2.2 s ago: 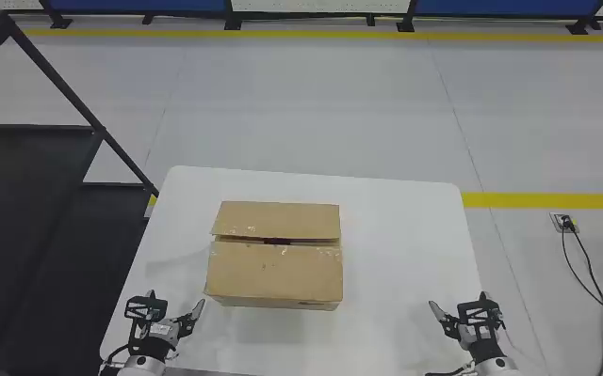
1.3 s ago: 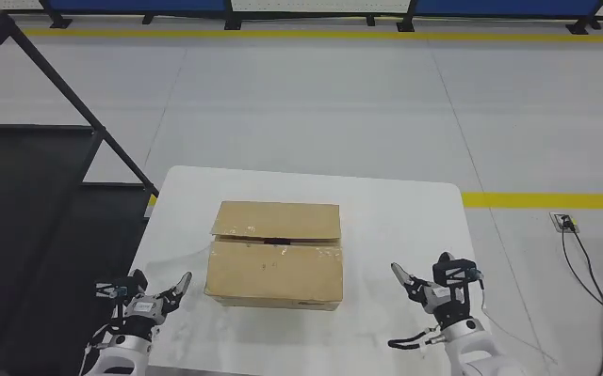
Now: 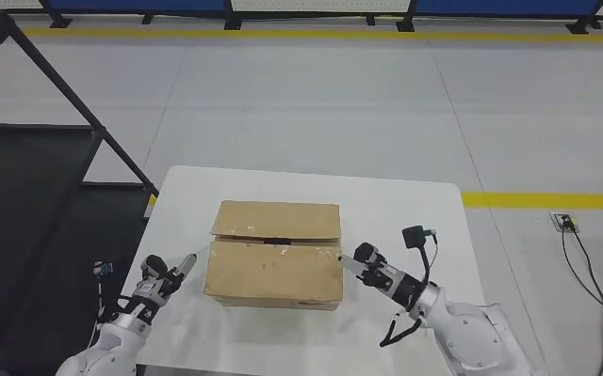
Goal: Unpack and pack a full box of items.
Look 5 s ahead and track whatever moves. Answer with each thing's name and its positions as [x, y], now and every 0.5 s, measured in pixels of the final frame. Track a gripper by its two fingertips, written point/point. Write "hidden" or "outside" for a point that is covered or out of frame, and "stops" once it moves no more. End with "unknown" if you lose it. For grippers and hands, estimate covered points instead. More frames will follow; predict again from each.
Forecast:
robot's left gripper: [155, 260]/[196, 256] [168, 254]/[199, 244] [174, 252]/[206, 248] [186, 282]/[217, 305] [188, 296]/[220, 321] [188, 296]/[219, 320] [188, 296]/[219, 320] [188, 296]/[219, 320] [190, 296]/[223, 322] [189, 295]/[222, 319] [158, 279]/[194, 298]
robot's right gripper: [340, 260]/[359, 250] [333, 246]/[344, 246] [351, 279]/[335, 268] [341, 320]/[331, 302] [345, 266]/[327, 270] [326, 233]/[323, 253] [321, 168]/[322, 191] [303, 162]/[314, 184] [309, 149]/[324, 179] [299, 164]/[325, 189] [264, 187]/[287, 200]

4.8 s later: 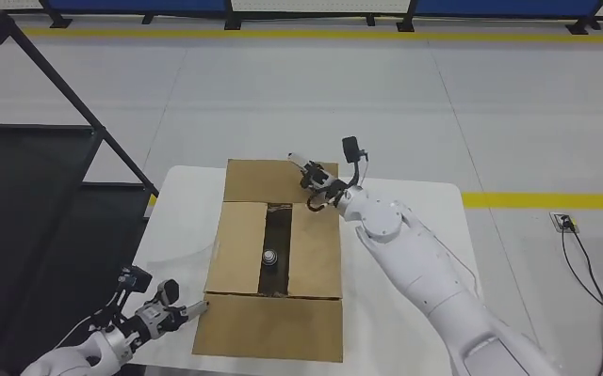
robot's left gripper: [174, 284]/[209, 305] [151, 278]/[195, 293] [164, 280]/[207, 299] [181, 278]/[224, 301] [178, 269]/[220, 274] [155, 272]/[193, 269] [135, 285]/[175, 276] [134, 289]/[178, 278] [132, 291]/[177, 281] [129, 291]/[173, 280] [125, 278]/[169, 288]
robot's right gripper: [291, 153]/[307, 177] [248, 217]/[277, 225] [236, 210]/[261, 227] [220, 193]/[237, 213] [203, 199]/[224, 218] [224, 183]/[240, 203] [270, 161]/[274, 185] [294, 160]/[291, 183] [298, 164]/[294, 187] [302, 168]/[297, 189] [327, 170]/[316, 189]

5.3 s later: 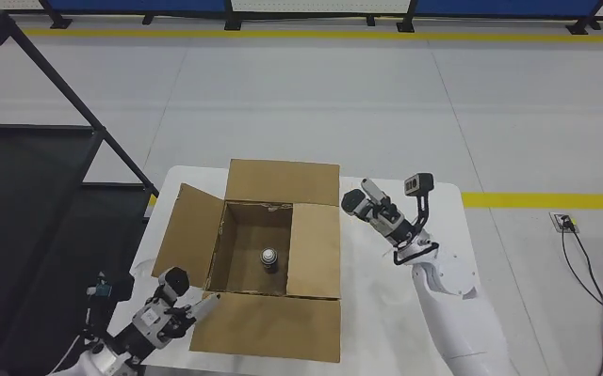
robot's left gripper: [180, 271]/[219, 298] [227, 256]/[264, 275] [264, 262]/[296, 270] [298, 253]/[325, 251] [318, 245]/[349, 256] [354, 245]/[393, 253] [364, 251]/[406, 256] [359, 226]/[396, 225] [241, 214]/[254, 218] [206, 238]/[207, 248] [135, 231]/[114, 224]
robot's right gripper: [366, 180]/[346, 196] [391, 205]/[371, 215] [427, 225]/[398, 220] [470, 238]/[433, 228] [480, 231]/[440, 221] [531, 232]/[482, 221] [543, 229]/[490, 219] [538, 238]/[485, 217] [404, 297]/[391, 232] [381, 303]/[372, 233] [272, 320]/[299, 255]

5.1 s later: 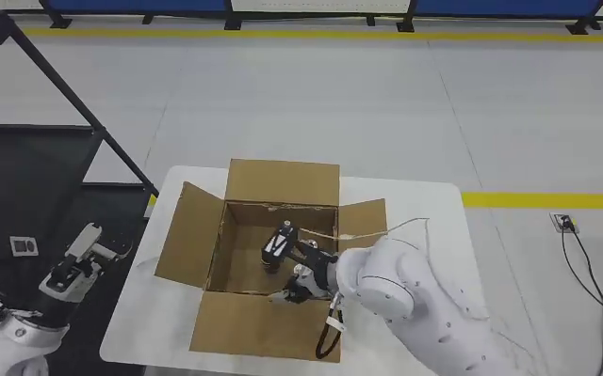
white bottle: [300, 274] [300, 274] [300, 274] [292, 265] [376, 228] [449, 271] [440, 264] stops
robot's left gripper: [124, 233]/[95, 227] [114, 234]/[76, 230] [114, 234]/[76, 230] [114, 234]/[76, 230] [114, 234]/[76, 230] [114, 234]/[76, 230] [114, 234]/[76, 230] [114, 234]/[76, 230] [111, 235]/[70, 231] [97, 238]/[47, 232] [97, 238]/[47, 232]
robot's right gripper: [270, 303]/[302, 247] [275, 282]/[313, 240] [283, 288]/[316, 257] [280, 264]/[289, 256] [371, 231]/[385, 226] [446, 268]/[457, 270] [433, 255]/[446, 257] [419, 256]/[470, 262] [326, 253]/[390, 209] [236, 275]/[275, 228] [249, 271]/[287, 237]

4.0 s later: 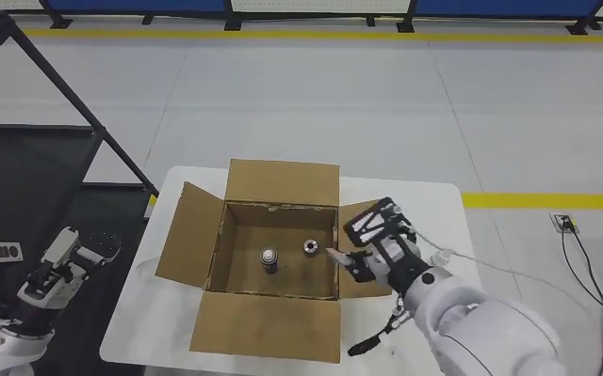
dark blue bottle with white cap: [269, 260] [269, 259] [268, 258] [264, 253] [299, 233] [404, 284] [445, 298] [443, 289] stops
robot's left gripper: [111, 235]/[70, 231] [97, 238]/[47, 232] stops
robot's right gripper: [326, 253]/[390, 209] [236, 275]/[275, 228] [249, 271]/[287, 237] [254, 254]/[265, 245] [295, 216]/[311, 206] [431, 273]/[448, 272] [440, 295]/[455, 296] [437, 283]/[452, 283] [426, 283]/[470, 284] [387, 241]/[459, 212] [259, 258]/[300, 208]

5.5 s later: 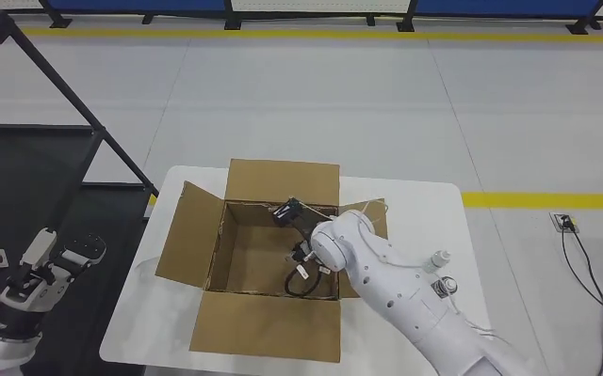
small silver bottle: [310, 248] [312, 248] [312, 246] [313, 244] [319, 245] [409, 295] [414, 308] [410, 308] [409, 304] [409, 304] hidden
robot's right gripper: [285, 261]/[325, 229] [291, 259]/[330, 231] [293, 261]/[324, 239] [286, 247]/[293, 241] [311, 241]/[321, 236] [417, 287]/[428, 286] [408, 308]/[418, 308] [405, 306]/[416, 305] [391, 296]/[437, 295] [350, 290]/[394, 278] [334, 284]/[378, 271]

